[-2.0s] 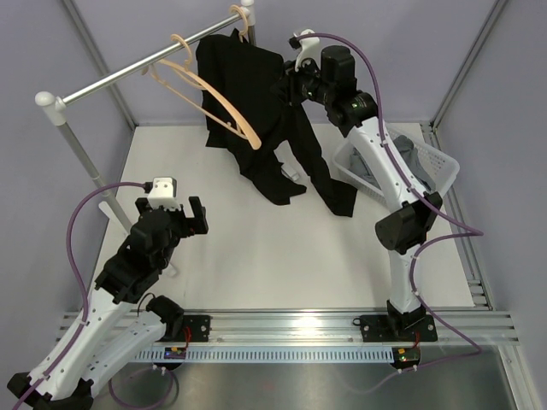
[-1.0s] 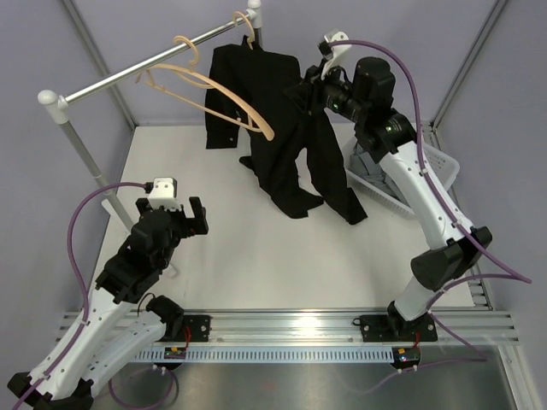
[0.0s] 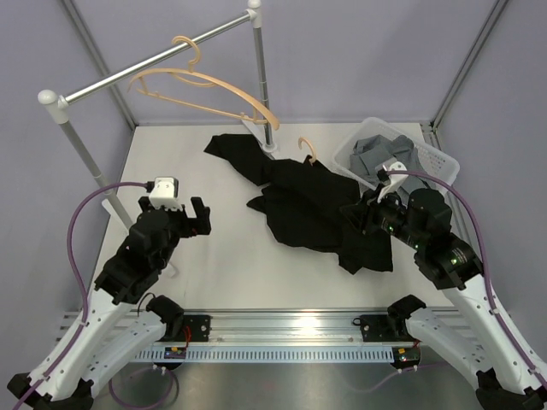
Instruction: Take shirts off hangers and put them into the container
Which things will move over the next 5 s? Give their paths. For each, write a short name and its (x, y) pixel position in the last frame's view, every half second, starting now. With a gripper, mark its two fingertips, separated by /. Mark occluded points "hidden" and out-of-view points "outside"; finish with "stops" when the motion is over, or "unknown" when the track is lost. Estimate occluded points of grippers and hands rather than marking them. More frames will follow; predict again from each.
black shirt: (308, 203) (301, 213) (301, 219) (299, 217) (299, 215) (299, 215) (296, 218) (294, 221) (294, 222) (294, 223) (291, 227)
beige plastic hanger: (311, 179) (288, 199) (280, 199) (279, 196) (279, 194) (276, 193) (263, 197) (254, 199) (253, 201) (249, 198) (242, 189)
robot's left gripper: (176, 207)/(208, 208) (217, 180)/(246, 185) (256, 184)/(280, 189) (260, 173)/(281, 177) (263, 167)/(280, 170) (271, 165)/(275, 165) (260, 165)/(264, 167) (249, 170)/(253, 172) (249, 170)/(253, 172) (243, 168)/(247, 170) (228, 155)/(231, 155)
robot's right gripper: (341, 207)/(346, 204) (319, 223)/(323, 220) (305, 222)/(308, 218) (303, 222)/(306, 218) (304, 220)/(307, 217) (303, 219)/(307, 215) (307, 213)/(320, 196) (288, 212)/(300, 194) (274, 220)/(276, 199) (277, 216)/(277, 216) (284, 230)/(284, 230)

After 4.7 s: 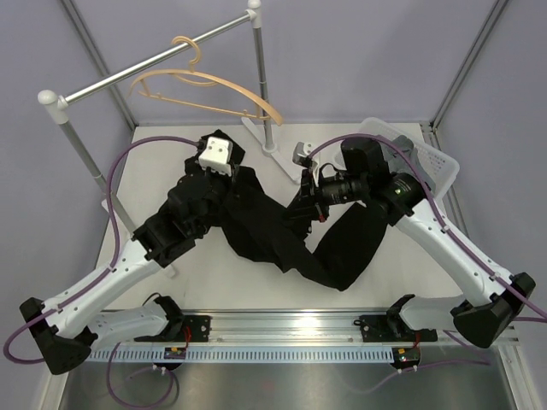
black shirt: (294, 225) (289, 229) (285, 230) (284, 230) (284, 230) (284, 233) (284, 235) (285, 236) stops
beige plastic hanger: (246, 196) (238, 183) (239, 182) (244, 181) (240, 183) (237, 187) (235, 190) (234, 190) (233, 190) (239, 190) (244, 190)
robot's left gripper: (232, 164)/(236, 165) (221, 147)/(225, 147) (218, 145)/(221, 144) (221, 134)/(224, 133) (222, 134)/(223, 133) (222, 144)/(224, 144) (224, 145)/(225, 144) (222, 144)/(224, 144) (219, 144)/(220, 144) (221, 145)/(223, 145) (224, 149)/(225, 149)
robot's right gripper: (284, 215)/(284, 215) (287, 240)/(287, 240) (291, 240)/(291, 240) (283, 247)/(283, 247) (284, 259)/(296, 241) (277, 223)/(298, 207) (235, 225)/(260, 209) (222, 225)/(247, 210) (225, 222)/(245, 211) (238, 226)/(254, 219) (254, 219)/(262, 215)

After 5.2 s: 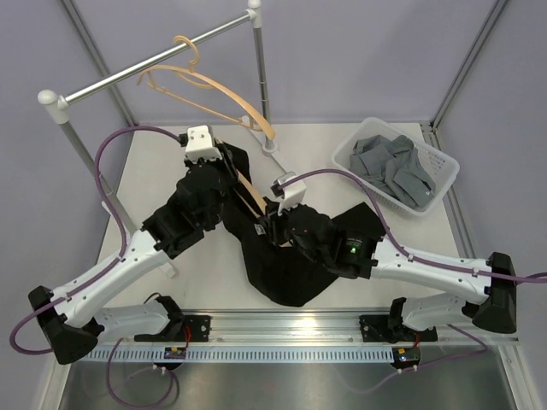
black shirt: (291, 236) (287, 227) (288, 226) (288, 226) (285, 227) (278, 230) (276, 232) stops
beige plastic hanger: (244, 190) (261, 186) (265, 186) (268, 186) (278, 189) (285, 197) (287, 189) (284, 158) (220, 127) (184, 115) (163, 115)
robot's left gripper: (217, 153)/(228, 151) (193, 164)/(225, 161) (232, 182)/(260, 183) (246, 183)/(246, 183) (246, 185)/(246, 185) (213, 191)/(213, 191) (204, 209)/(204, 209) (192, 223)/(219, 217) (174, 213)/(206, 211) (171, 221)/(204, 219) (170, 221)/(202, 218)
robot's right gripper: (261, 217)/(268, 213) (279, 209)/(287, 205) (282, 209)/(289, 204) (291, 210)/(298, 205) (304, 217)/(311, 212) (315, 217)/(321, 212) (331, 209)/(338, 204) (338, 182)/(345, 174) (247, 147)/(255, 139) (203, 119)/(210, 112) (193, 139)/(206, 127)

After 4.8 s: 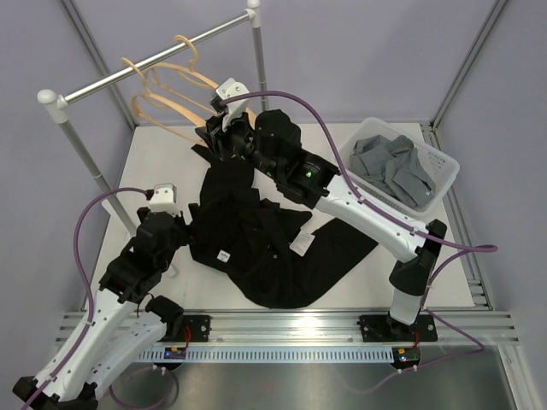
black shirt: (275, 234) (275, 234) (275, 234) (275, 234) (281, 229) (308, 203) (363, 144) (428, 92) (424, 82) (413, 79) (432, 86)
beige plastic hanger: (168, 111) (152, 123) (166, 120) (163, 118) (162, 117) (162, 117) (157, 119) (155, 118) (155, 117) (155, 115) (161, 112)
robot's right gripper: (197, 129)/(204, 123) (208, 169)/(233, 145) (253, 230)/(277, 212) (254, 248)/(277, 234) (270, 234)/(271, 234) (313, 199)/(313, 199) (401, 92)/(401, 92) outside (443, 10)/(443, 10) outside outside

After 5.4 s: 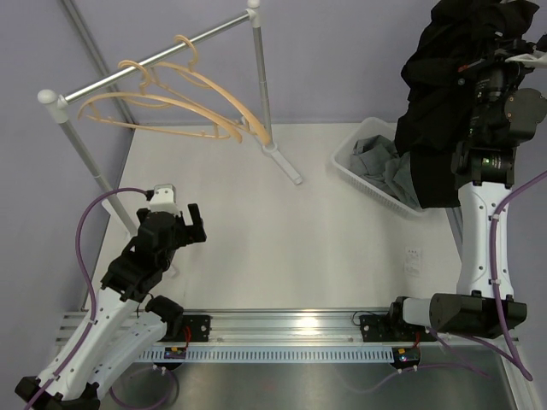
black shirt: (451, 99) (421, 96) (415, 122) (409, 145) (399, 157) stops
robot's right gripper: (486, 23)/(486, 23) (449, 18)/(449, 18) (438, 88)/(438, 88) (436, 129)/(436, 129) (416, 172)/(416, 172) (415, 172)/(421, 178) (425, 149)/(439, 162) (398, 187)/(407, 197) (414, 184)/(414, 184) (412, 188)/(417, 193) (392, 97)/(413, 105)

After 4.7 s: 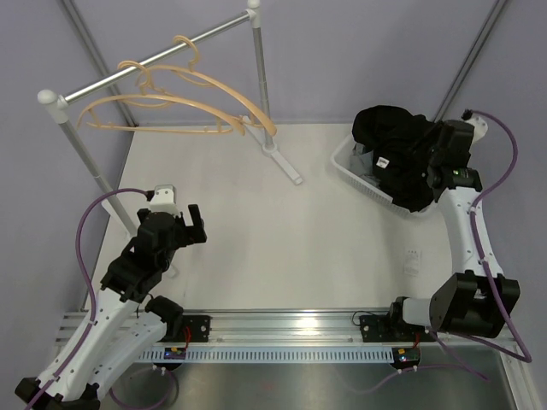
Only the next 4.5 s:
robot's right gripper: (416, 144)/(429, 155) (362, 104)/(384, 109) (345, 119)/(365, 120) (354, 121)/(360, 122) (373, 130)/(373, 130) (373, 176)/(373, 176) (392, 135)/(392, 135) (387, 104)/(387, 104) (400, 127)/(400, 127) (439, 164)/(439, 164)

